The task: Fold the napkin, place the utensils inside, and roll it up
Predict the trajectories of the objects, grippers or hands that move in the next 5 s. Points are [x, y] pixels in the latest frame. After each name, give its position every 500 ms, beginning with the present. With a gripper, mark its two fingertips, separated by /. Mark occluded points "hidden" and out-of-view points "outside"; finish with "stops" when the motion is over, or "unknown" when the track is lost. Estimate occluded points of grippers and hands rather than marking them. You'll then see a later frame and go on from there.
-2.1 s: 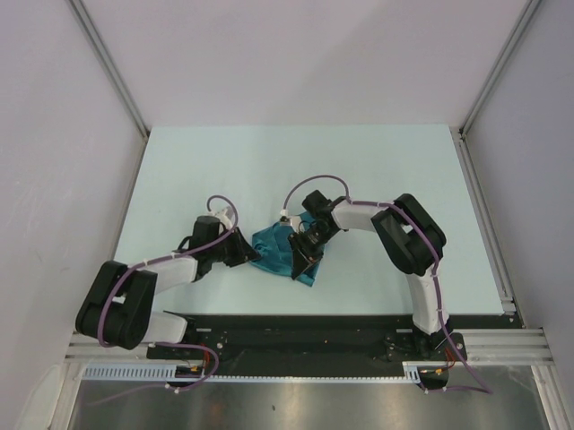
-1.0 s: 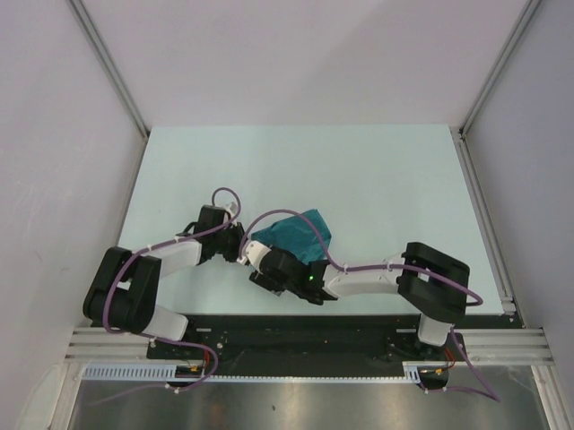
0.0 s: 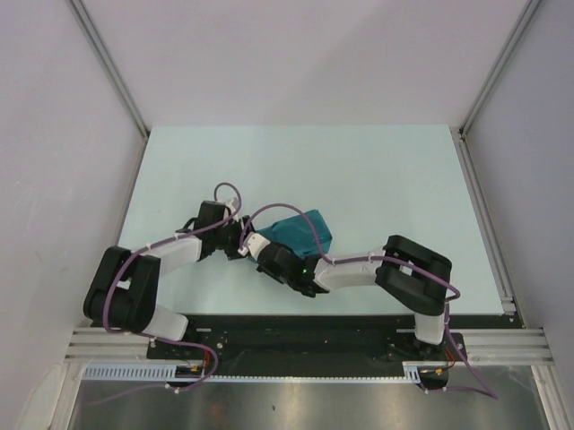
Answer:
teal cloth napkin: [293, 243] [294, 252] [298, 252] [299, 252] [299, 250] [298, 249] [298, 246] [298, 245] [298, 246] [300, 253] [300, 260]
robot's left gripper: [253, 254]/[266, 249] [232, 244]/[252, 237] [248, 245]/[264, 243] [258, 248]/[270, 249] [266, 246]/[266, 246] [267, 244]/[267, 244] [267, 244]/[267, 244] [267, 244]/[267, 244] [267, 244]/[267, 244] [248, 232]/[266, 231] [251, 249]/[270, 247]
robot's right gripper: [276, 263]/[276, 263] [280, 266]/[280, 266] [280, 265]/[280, 265] [283, 264]/[283, 264] [283, 262]/[287, 263] [287, 248]/[298, 241] [279, 268]/[289, 253] [281, 267]/[291, 252] [287, 259]/[290, 254] [288, 261]/[288, 261] [284, 270]/[284, 270]

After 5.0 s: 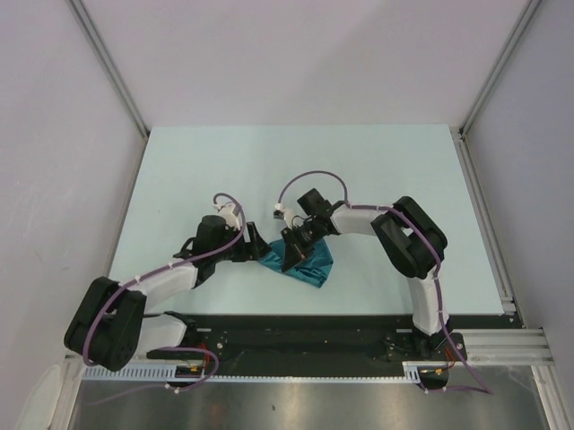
robot's left gripper: [252, 249]/[270, 248] [258, 250]/[270, 249] [266, 250]/[266, 250] [269, 248]/[269, 248] [270, 248]/[270, 248] [267, 248]/[271, 248] [249, 241]/[267, 240] [253, 246]/[269, 246] [260, 247]/[270, 247] [269, 253]/[269, 253] [272, 251]/[272, 251]
robot's right gripper: [284, 271]/[284, 271] [284, 272]/[284, 271] [283, 269]/[288, 268] [280, 272]/[290, 259] [282, 274]/[291, 259] [287, 265]/[289, 262] [287, 268]/[289, 267] [287, 271]/[288, 270] [287, 274]/[288, 274] [287, 274]/[288, 274] [292, 268]/[301, 265]

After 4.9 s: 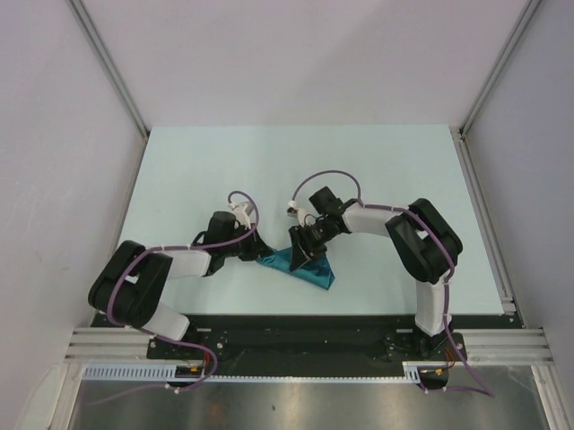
robot's left gripper: [272, 252]/[272, 252] [272, 251]/[272, 251] [273, 251]/[273, 251] [273, 250]/[273, 250] [253, 234]/[271, 232] [256, 246]/[272, 246] [266, 245]/[273, 245] [273, 252]/[273, 252] stops
robot's right gripper: [291, 270]/[299, 267] [283, 262]/[294, 250] [283, 276]/[293, 261] [287, 271]/[296, 260] [290, 268]/[292, 265] [290, 267]/[292, 266] [290, 272]/[291, 271] [290, 274]/[293, 273] [295, 263]/[306, 258] [287, 273]/[297, 260] [291, 276]/[299, 265]

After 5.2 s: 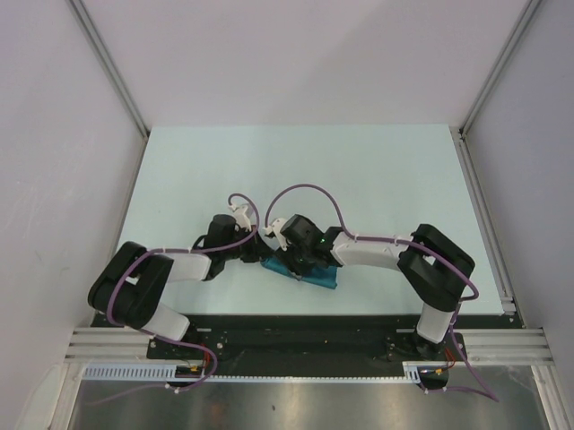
robot's left gripper: [275, 252]/[275, 252] [267, 247]/[280, 247] [258, 247]/[274, 247] [266, 262]/[279, 263] [276, 264]/[276, 264] [278, 261]/[278, 261] [279, 260]/[279, 260] [279, 260]/[279, 260] [269, 250]/[284, 248] [269, 251]/[283, 251] [280, 251]/[283, 251]
robot's right gripper: [291, 274]/[299, 265] [292, 271]/[294, 268] [290, 280]/[292, 278] [293, 278]/[294, 278] [291, 276]/[297, 276] [296, 256]/[307, 251] [289, 279]/[300, 265] [292, 284]/[302, 269] [296, 274]/[299, 270] [293, 274]/[295, 273] [293, 275]/[295, 275]

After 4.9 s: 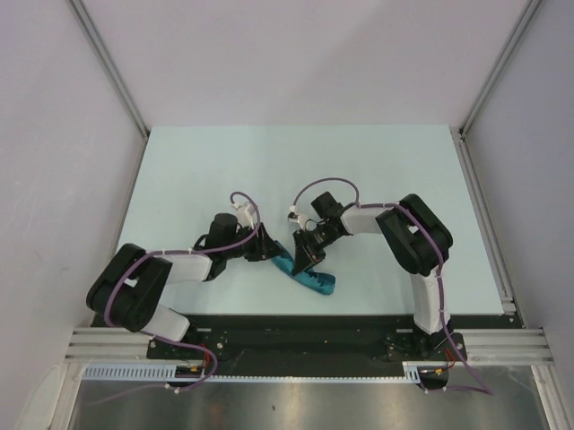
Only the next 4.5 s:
robot's left gripper: [277, 251]/[284, 250] [283, 252]/[283, 252] [284, 251]/[284, 251] [286, 250]/[286, 250] [287, 249]/[287, 249] [275, 237]/[288, 234] [249, 219]/[265, 214] [240, 223]/[257, 218] [217, 218]/[238, 210] [201, 208]/[225, 207]
robot's right gripper: [293, 275]/[295, 275] [294, 271]/[301, 271] [287, 264]/[299, 253] [290, 274]/[301, 259] [294, 275]/[303, 263] [295, 268]/[300, 264] [287, 270]/[294, 267] [291, 267]/[302, 261] [318, 231]/[332, 228] [366, 210]/[387, 209]

